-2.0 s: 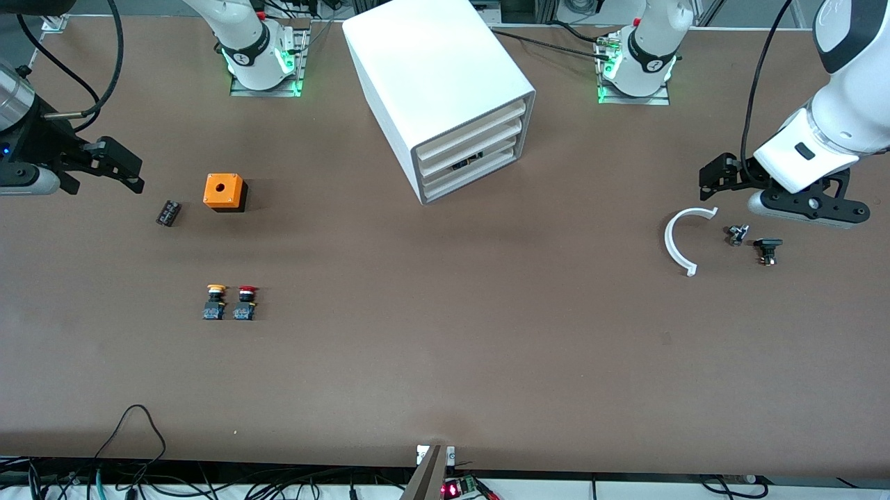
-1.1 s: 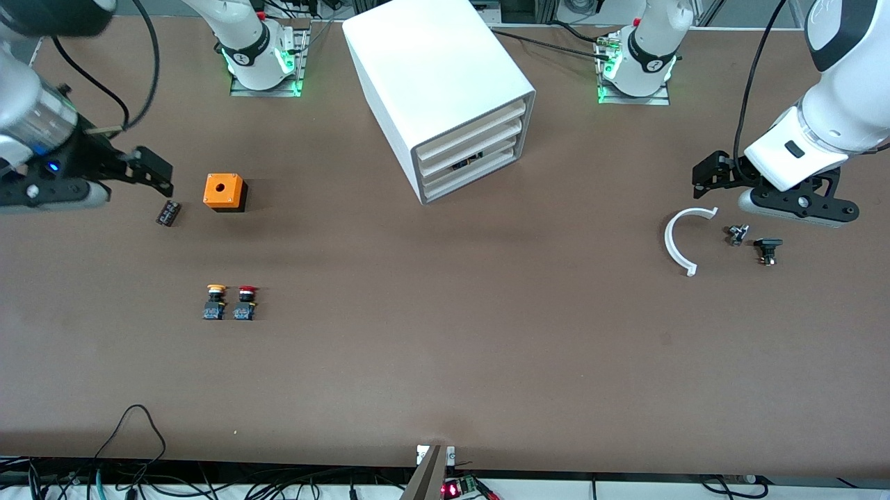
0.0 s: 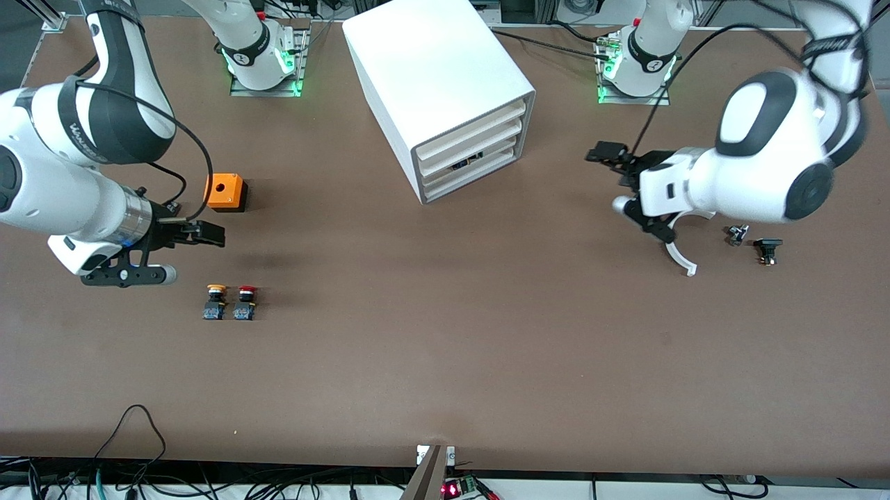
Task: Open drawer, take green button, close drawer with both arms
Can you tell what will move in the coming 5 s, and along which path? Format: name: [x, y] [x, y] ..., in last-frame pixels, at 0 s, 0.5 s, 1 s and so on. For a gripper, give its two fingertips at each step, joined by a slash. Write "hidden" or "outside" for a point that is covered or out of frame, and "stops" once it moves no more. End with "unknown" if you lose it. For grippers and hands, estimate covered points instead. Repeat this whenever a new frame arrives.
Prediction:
white bottom drawer: [452, 144] [452, 144] [452, 144] [452, 144] [452, 144] [452, 145] [453, 147] [468, 167] [484, 189] stops
green push button: [467, 161] [467, 161] [467, 161] [467, 161] [467, 161] [467, 162] [468, 165] [484, 190] [498, 212] stops
robot's left gripper: [588, 156]/[618, 179] [532, 163]/[549, 187] [518, 165]/[527, 185] [507, 153]/[511, 168] [499, 145]/[502, 157] [495, 143]/[496, 150] [495, 148]/[496, 151] [516, 180]/[516, 183] [528, 198]/[530, 204] [537, 194]/[546, 215] [585, 193]/[609, 221]
robot's right gripper: [174, 243]/[220, 242] [199, 245]/[242, 252] [232, 244]/[273, 256] [255, 244]/[295, 262] [282, 246]/[320, 269] [303, 250]/[338, 277] [317, 251]/[351, 280] [338, 254]/[370, 284] [376, 248]/[405, 279] [420, 231]/[445, 264] [454, 221]/[474, 256]

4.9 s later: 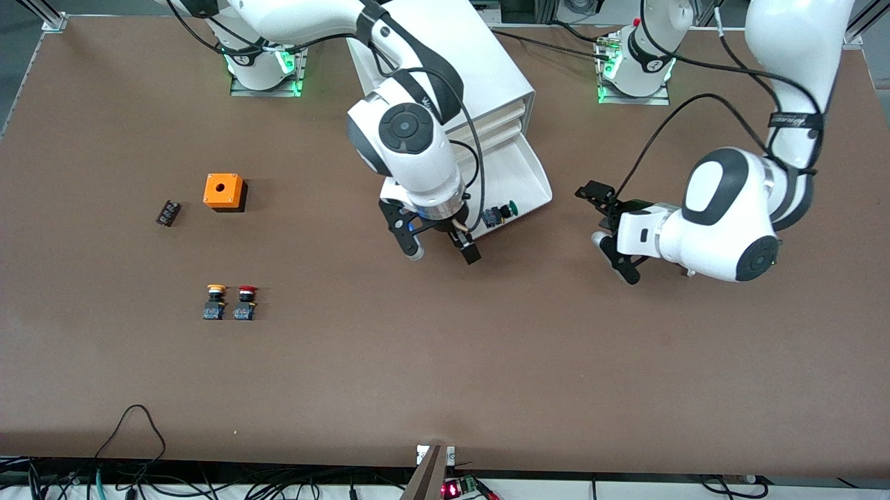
white bottom drawer: [484, 189] [484, 189] [484, 189] [484, 189] [484, 189] [484, 189] [484, 189] [484, 189] [477, 179] [464, 161] [454, 147]
green push button: [498, 212] [498, 212] [498, 212] [498, 213] [500, 214] [485, 218] [434, 243] [369, 269] [322, 289] [293, 305] [280, 312]
robot's left gripper: [578, 192]/[599, 220] [629, 205]/[668, 231] [652, 240]/[698, 263] [635, 249]/[682, 254] [611, 253]/[656, 248] [592, 258]/[635, 251] [547, 269]/[585, 258] [499, 247]/[533, 234] [485, 231]/[518, 218] [468, 212]/[500, 199] [455, 194]/[487, 182]
robot's right gripper: [450, 223]/[470, 257] [468, 215]/[482, 250] [482, 201]/[496, 234] [486, 204]/[497, 228] [491, 208]/[498, 222] [478, 213]/[488, 226] [420, 247]/[434, 258] [353, 278]/[371, 285] [306, 297]/[325, 298] [277, 320]/[294, 318] [269, 320]/[285, 319]

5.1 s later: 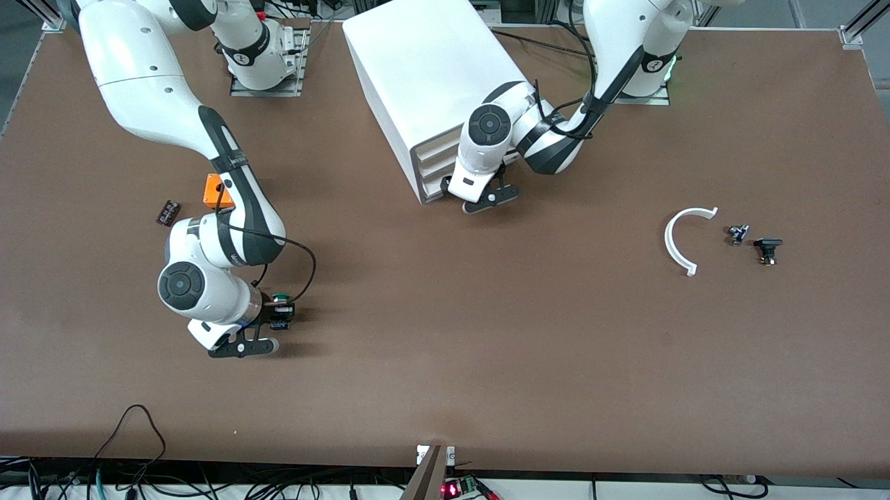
robot's left gripper: [452, 191]/[485, 179] [447, 183]/[480, 172] [449, 184]/[482, 172] [492, 201]/[533, 193] [567, 223]/[617, 226] [671, 220]/[725, 231] [699, 186]/[752, 195] [698, 170]/[752, 179] [698, 169]/[752, 178] [693, 169]/[747, 177] [689, 168]/[743, 177]
robot's right gripper: [270, 319]/[286, 318] [274, 314]/[289, 313] [242, 321]/[280, 320] [192, 310]/[234, 311] [139, 263]/[186, 265] [87, 215]/[142, 217] [68, 189]/[125, 192] [68, 174]/[124, 176] [75, 181]/[131, 183] stops

